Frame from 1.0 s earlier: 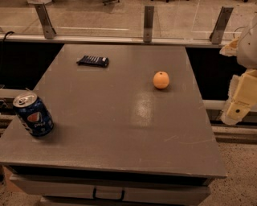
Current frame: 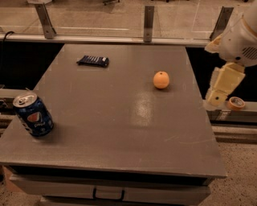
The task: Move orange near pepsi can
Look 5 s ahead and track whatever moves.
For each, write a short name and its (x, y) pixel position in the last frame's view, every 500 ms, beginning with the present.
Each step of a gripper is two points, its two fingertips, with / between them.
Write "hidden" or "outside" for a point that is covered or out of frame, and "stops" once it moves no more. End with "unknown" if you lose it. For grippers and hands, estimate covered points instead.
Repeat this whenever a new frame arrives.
orange: (161, 80) (161, 80) (161, 80) (161, 80) (161, 80) (160, 78) (157, 71) (155, 64) (154, 61) (139, 65) (110, 71)
cream robot gripper: (206, 48)/(208, 107) (191, 52)/(190, 102) (178, 54)/(172, 96) (169, 56)/(162, 92) (164, 61)/(157, 93) (160, 65)/(154, 91) (155, 61)/(151, 82) (150, 57)/(148, 73) (148, 56)/(147, 70) (132, 59)/(132, 74) (104, 66)/(105, 82)

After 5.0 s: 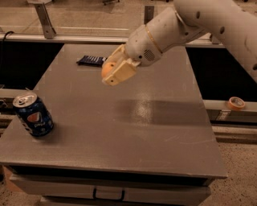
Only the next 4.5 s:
orange: (110, 71) (91, 80) (79, 91) (68, 101) (61, 109) (60, 112) (59, 116) (64, 117) (63, 114) (63, 113)
cream robot gripper: (104, 66)/(105, 82) (84, 75)/(86, 92) (71, 85)/(73, 103) (60, 95)/(63, 113) (53, 103)/(55, 121) (52, 106)/(54, 125) (51, 108)/(53, 129) (55, 95)/(60, 141) (58, 89)/(63, 143) (68, 82)/(71, 134)

